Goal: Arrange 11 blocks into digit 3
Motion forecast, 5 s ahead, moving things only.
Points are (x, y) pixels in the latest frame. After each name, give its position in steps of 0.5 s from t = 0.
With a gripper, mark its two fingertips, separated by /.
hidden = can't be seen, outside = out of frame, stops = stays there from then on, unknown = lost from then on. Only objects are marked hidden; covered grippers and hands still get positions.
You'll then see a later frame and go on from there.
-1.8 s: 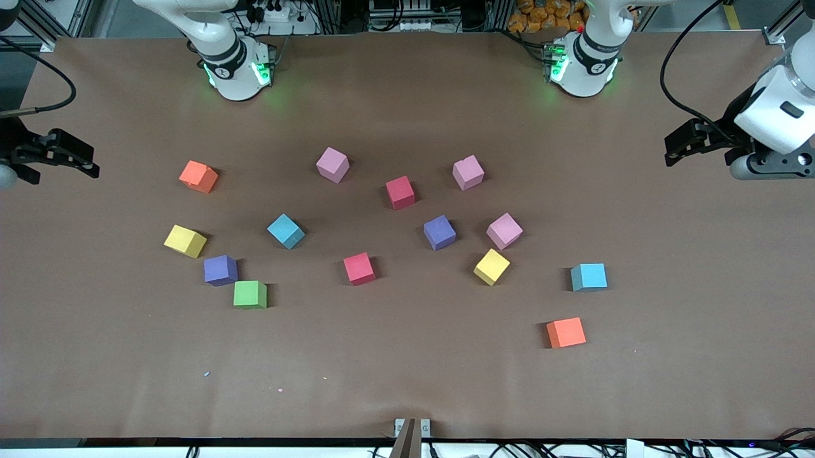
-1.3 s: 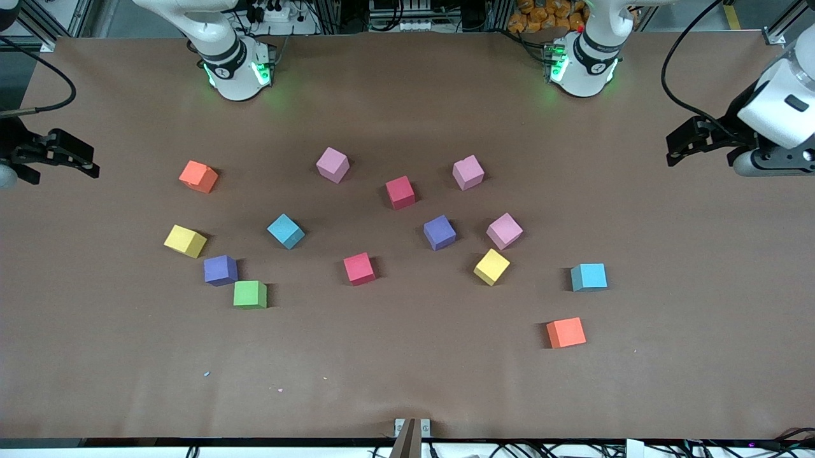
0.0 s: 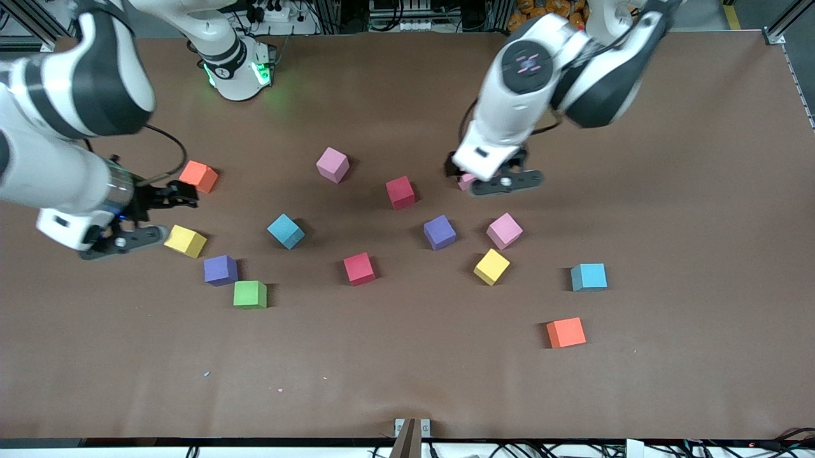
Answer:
red cube: (400, 192) (400, 192) (400, 192) (400, 192) hidden hidden hidden hidden hidden (397, 140) (397, 140)
robot's left gripper: (460, 180)/(501, 173) (408, 175)/(442, 163) (389, 178)/(420, 167) (385, 187)/(413, 172) (389, 194)/(417, 180) (390, 200)/(414, 189) (392, 196)/(411, 190) (391, 162)/(410, 160) (391, 140)/(410, 139) (386, 143)/(407, 141) (378, 146)/(409, 142)
robot's right gripper: (147, 215)/(191, 203) (185, 203)/(225, 186) (241, 194)/(275, 172) (276, 190)/(305, 167) (280, 187)/(309, 164) (285, 188)/(313, 164) (296, 182)/(321, 158) (309, 169)/(332, 143) (294, 174)/(317, 149) (288, 177)/(310, 153) (283, 180)/(306, 156)

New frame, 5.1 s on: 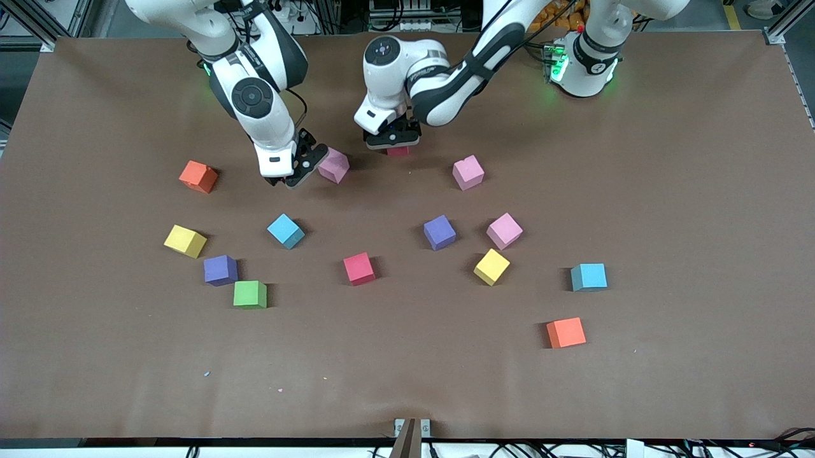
pink cube: (332, 164) (332, 164) (332, 164) (332, 164) (335, 163) (338, 163) (347, 159) (360, 149) (369, 143) (374, 142) (376, 141)
pink cube: (467, 172) (467, 172) (467, 172) (467, 172) (467, 173) (467, 173) (463, 172) (452, 163) (445, 155) (443, 152) (439, 148)
robot's left gripper: (377, 146)/(408, 142) (399, 160)/(432, 152) (464, 187)/(495, 170) (465, 182)/(494, 167) (456, 181)/(484, 168) (454, 180)/(479, 167) (459, 180)/(470, 168) (449, 171)/(455, 155) (444, 162)/(445, 145) (445, 161)/(444, 144) (439, 157)/(438, 140)
robot's right gripper: (283, 180)/(306, 156) (287, 179)/(310, 155) (312, 175)/(332, 149) (322, 172)/(340, 149) (327, 170)/(345, 148) (330, 169)/(343, 154) (337, 171)/(344, 153) (356, 156)/(359, 139) (367, 151)/(369, 133) (373, 152)/(376, 135) (373, 151)/(376, 134)

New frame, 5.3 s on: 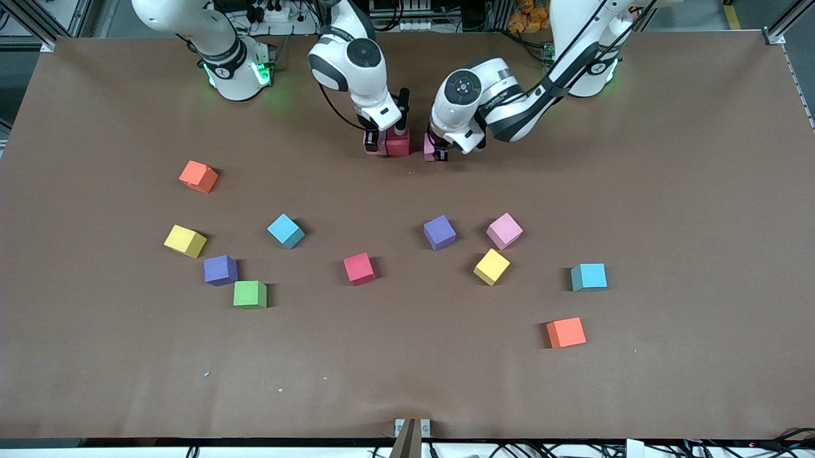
pink cube: (436, 146) (430, 144) (424, 141) stops
light blue cube: (285, 230) (285, 230) (285, 230) (285, 230) hidden hidden hidden hidden (299, 225) (337, 199) (368, 172)
robot's left gripper: (436, 156)/(436, 139) (430, 153)/(430, 136) (424, 152)/(424, 135) (420, 150)/(421, 133) (420, 149)/(420, 132) (421, 156)/(421, 127) (419, 156)/(418, 126) (421, 156)/(420, 125) (441, 188)/(442, 155) (470, 223)/(484, 192) (493, 236)/(520, 216)
robot's right gripper: (373, 149)/(376, 132) (372, 149)/(376, 122) (339, 163)/(352, 135) (302, 194)/(328, 171) (287, 229)/(315, 208) (272, 251)/(299, 230) (276, 250)/(302, 229) (274, 244)/(297, 224) (291, 234)/(307, 222) (327, 211)/(346, 203) (360, 179)/(380, 176)

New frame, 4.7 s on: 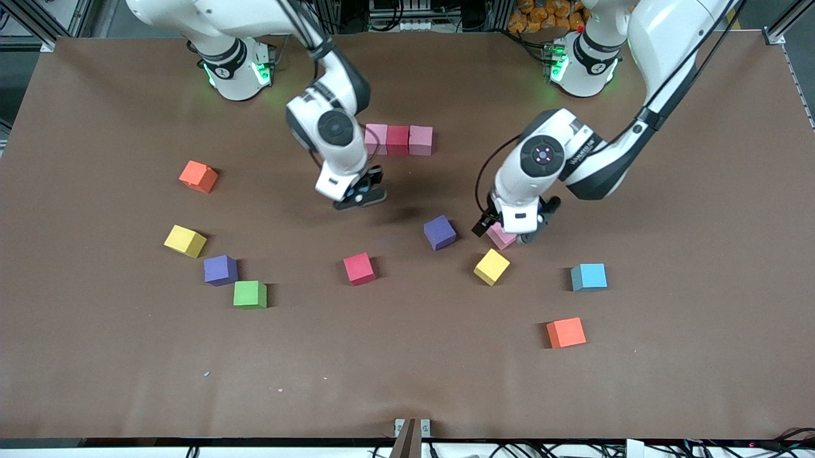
light blue cube: (359, 183) (373, 165) stops
pink cube: (504, 230) (504, 230) (504, 230) (504, 230) (501, 229) (497, 225) (500, 221) (500, 220) (496, 217) (474, 202) (466, 197)
robot's left gripper: (481, 230)/(503, 204) (499, 240)/(527, 222) (494, 241)/(522, 224) (498, 239)/(514, 226) (496, 237)/(511, 224) (492, 232)/(506, 217) (498, 226)/(511, 208) (497, 225)/(510, 208) (494, 223)/(507, 205) (471, 208)/(483, 190) (464, 204)/(475, 185)
robot's right gripper: (348, 193)/(368, 188) (362, 172)/(381, 171) (364, 168)/(383, 168) (366, 163)/(385, 163) (366, 163)/(385, 163) (362, 161)/(386, 161) (361, 158)/(393, 158) (351, 190)/(386, 185) (342, 242)/(377, 229) (336, 272)/(368, 256) (342, 281)/(373, 265)

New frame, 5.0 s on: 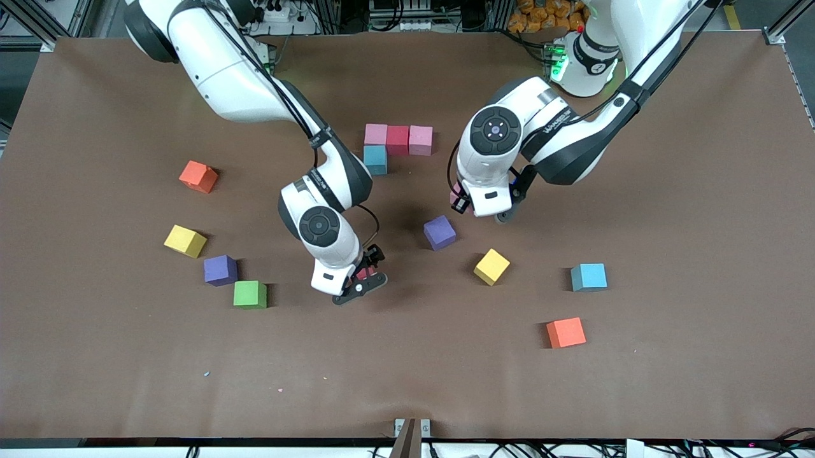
pink cube: (466, 197) (465, 196) (463, 194) (460, 191) (459, 190) (459, 189) (457, 188) (453, 187) (448, 187) (442, 186) (436, 186)
red cube: (362, 268) (363, 270) (355, 273) (351, 239) (358, 217) (367, 199) (373, 184) stops
robot's left gripper: (464, 204)/(475, 185) (462, 202)/(473, 183) (461, 199)/(471, 181) (458, 196)/(469, 178) (457, 194)/(468, 176) (460, 196)/(469, 177) (455, 195)/(462, 175) (452, 193)/(458, 174) (447, 195)/(452, 176) (445, 195)/(446, 176) (440, 196)/(439, 176)
robot's right gripper: (342, 281)/(373, 265) (345, 281)/(375, 268) (348, 277)/(369, 272) (340, 250)/(359, 247) (362, 197)/(380, 196) (363, 194)/(381, 193) (366, 191)/(384, 190) (368, 189)/(386, 188) (368, 189)/(386, 188) (367, 188)/(384, 187) (359, 189)/(387, 188)

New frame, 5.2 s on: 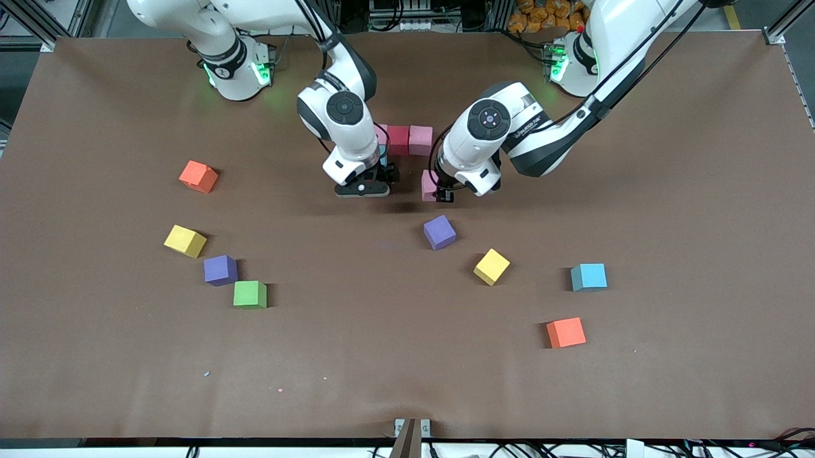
pink cube: (434, 186) (426, 182) (414, 179) (409, 178) (403, 182) (399, 183) stops
green cube: (250, 294) (250, 294) (250, 294) (250, 294) (251, 295) (251, 295) (257, 296) (283, 287) (306, 272) (315, 262) (326, 253)
robot's left gripper: (437, 195)/(436, 176) (427, 190)/(426, 171) (416, 188)/(414, 170) (410, 186)/(409, 169) (404, 190)/(403, 173) (399, 193)/(398, 176) (399, 193)/(398, 176) (399, 193)/(398, 176) (396, 189)/(395, 172) (399, 195)/(398, 166) (409, 201)/(410, 170)
robot's right gripper: (356, 187)/(388, 186) (313, 213)/(348, 213) (244, 267)/(279, 266) (234, 296)/(270, 290) (228, 302)/(264, 295) (229, 302)/(263, 295) (242, 301)/(263, 298) (272, 294)/(293, 289) (298, 275)/(319, 270) (299, 267)/(320, 262) (324, 245)/(345, 242)

